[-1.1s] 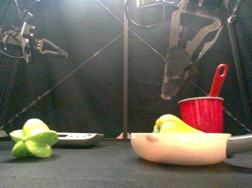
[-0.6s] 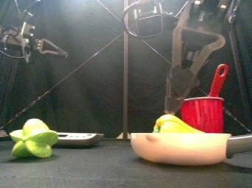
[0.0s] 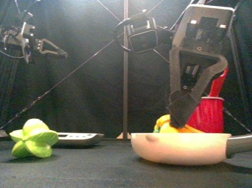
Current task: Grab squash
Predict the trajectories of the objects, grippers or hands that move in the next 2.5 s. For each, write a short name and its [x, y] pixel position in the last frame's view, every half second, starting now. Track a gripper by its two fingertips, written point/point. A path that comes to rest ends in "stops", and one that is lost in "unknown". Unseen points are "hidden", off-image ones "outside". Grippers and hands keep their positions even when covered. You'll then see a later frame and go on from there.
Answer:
right gripper: [176, 127]/[172, 131] [181, 144]/[176, 141] [183, 150]/[178, 145] [182, 149]/[178, 145] [183, 149]/[180, 146] [183, 150]/[180, 147]

